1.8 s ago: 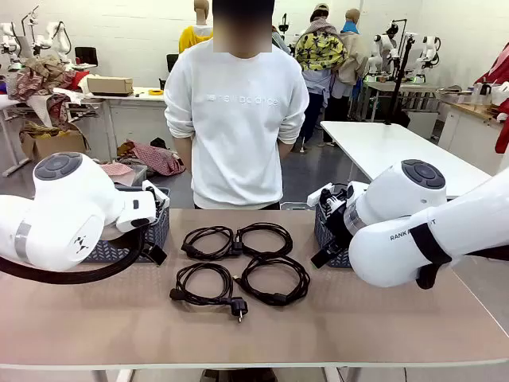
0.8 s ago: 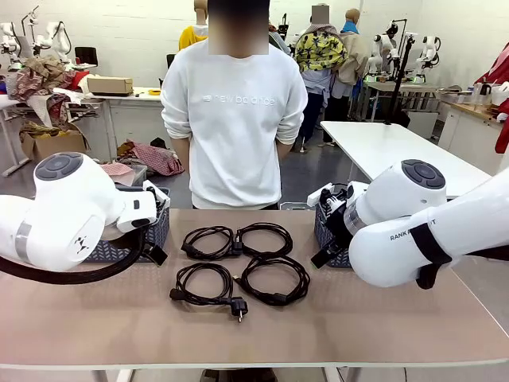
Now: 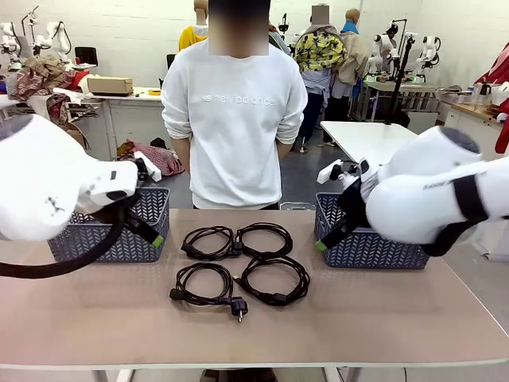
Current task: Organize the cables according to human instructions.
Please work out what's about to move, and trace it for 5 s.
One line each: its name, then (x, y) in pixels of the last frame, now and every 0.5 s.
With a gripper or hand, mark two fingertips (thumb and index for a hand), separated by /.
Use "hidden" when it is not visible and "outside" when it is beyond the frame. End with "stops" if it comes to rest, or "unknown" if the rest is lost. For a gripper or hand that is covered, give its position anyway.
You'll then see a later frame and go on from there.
hand on the left: outside outside outside outside outside outside (190, 166)/(185, 177) (158, 180)/(149, 196) (139, 190)/(128, 208) (138, 190)/(127, 206) (134, 189)/(123, 205)
robot's left gripper: (158, 243)/(138, 225) (133, 231)/(118, 211) (119, 221)/(107, 202) (114, 220)/(102, 202) (115, 220)/(103, 202) (115, 220)/(102, 202) (115, 220)/(102, 203) (115, 220)/(102, 203) (115, 220)/(102, 203) (115, 220)/(102, 202) (142, 230)/(135, 208)
robot's right gripper: (337, 230)/(318, 247) (356, 213)/(342, 228) (370, 207)/(360, 220) (375, 208)/(366, 221) stops

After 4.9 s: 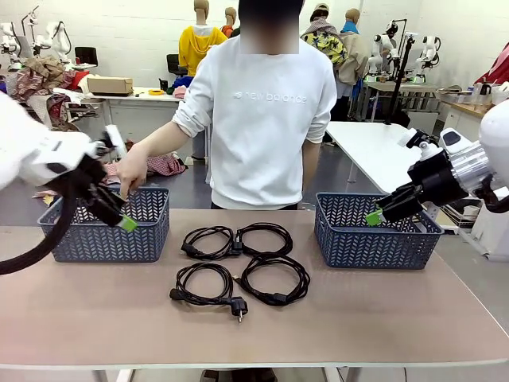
hand on the left: (134, 189)/(122, 205) (136, 189)/(125, 205) outside outside outside outside (139, 188)/(129, 204) (142, 188)/(132, 204) stops
robot's left gripper: (131, 227)/(122, 205) (178, 246)/(178, 223) (199, 267)/(202, 245) (203, 281)/(208, 256) (203, 284)/(207, 258) (204, 284)/(208, 258) (206, 302)/(212, 275) (205, 314)/(210, 287) (203, 313)/(207, 287) (205, 311)/(208, 292) (205, 307)/(206, 302)

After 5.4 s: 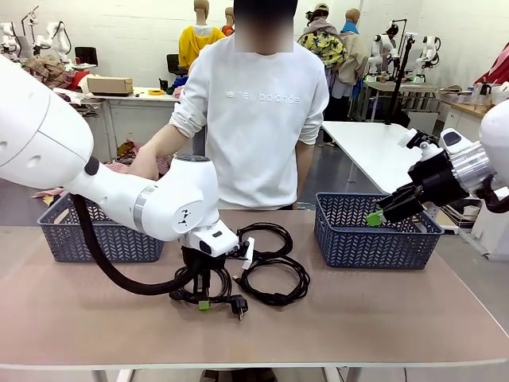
coiled black power cord: (207, 287) (207, 275) (181, 231) (143, 204) (126, 196) (115, 193) (112, 206) (111, 240) stops
hand on the left: (143, 188)/(133, 204) (183, 154)/(175, 167) outside outside outside outside outside outside outside outside outside
robot's left gripper: (205, 307)/(206, 303) (206, 294)/(207, 289) (182, 248)/(183, 244) (138, 216)/(139, 213) (126, 206)/(126, 202) (117, 203)/(117, 200) (115, 200)/(114, 197) (115, 201)/(114, 192) (115, 201)/(112, 185) (116, 202)/(113, 185) (119, 202)/(115, 186)

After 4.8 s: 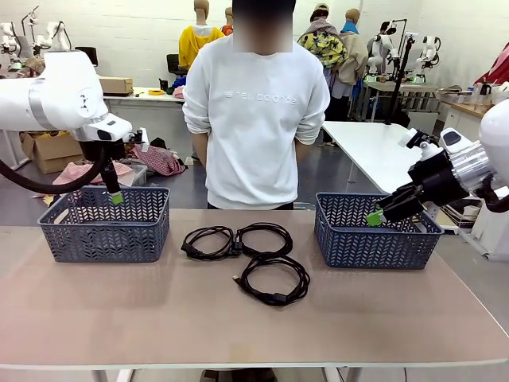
hand on the left: outside outside outside outside outside outside outside (169, 162)/(164, 175) (146, 180)/(136, 196) (143, 182)/(133, 198) outside
robot's left gripper: (118, 202)/(114, 185) (119, 202)/(115, 186) (156, 214)/(152, 195) (179, 237)/(172, 215) (189, 252)/(182, 227) (188, 255)/(182, 231) (189, 254)/(183, 230) (189, 254)/(183, 230) (189, 254)/(183, 230) (189, 254)/(183, 230) (201, 249)/(200, 223)

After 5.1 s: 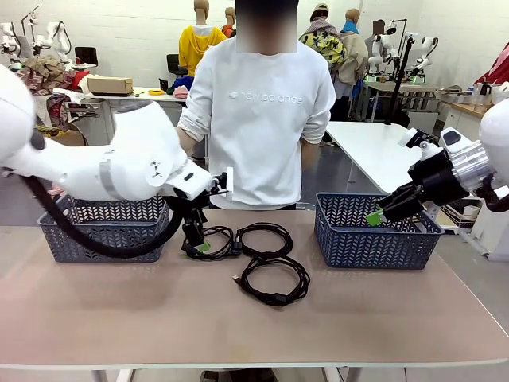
hand on the left: outside (140, 185)/(131, 200) (142, 185)/(134, 199) (140, 185)/(131, 201) (139, 186)/(131, 201) (139, 187)/(130, 202) (139, 188)/(130, 203) (139, 188)/(131, 204) (141, 185)/(132, 201) (145, 179)/(135, 194) (148, 172)/(138, 186)
robot's left gripper: (205, 249)/(205, 223) (210, 251)/(213, 228) (212, 252)/(215, 229) (213, 253)/(216, 231) (208, 259)/(210, 238) (210, 266)/(212, 246) (210, 266)/(211, 247) (211, 267)/(212, 248) (212, 265)/(213, 254) (213, 260)/(213, 259) (212, 257)/(212, 254)

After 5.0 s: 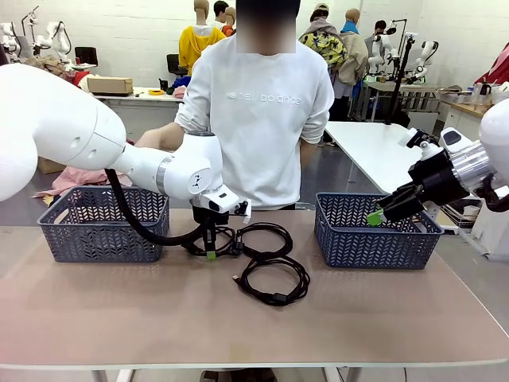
coiled black cable: (212, 242) (212, 207) (186, 184) (155, 183) (125, 188) (120, 200) (118, 227) (118, 232) stops
robot's left gripper: (212, 257)/(212, 254) (212, 223)/(212, 220) (185, 198)/(185, 195) (142, 192)/(142, 189) (121, 203)/(121, 199) (119, 210)/(119, 207) (119, 213)/(120, 200) (118, 214)/(118, 193) (119, 214)/(119, 194) (121, 215)/(121, 195) (125, 216)/(124, 196)

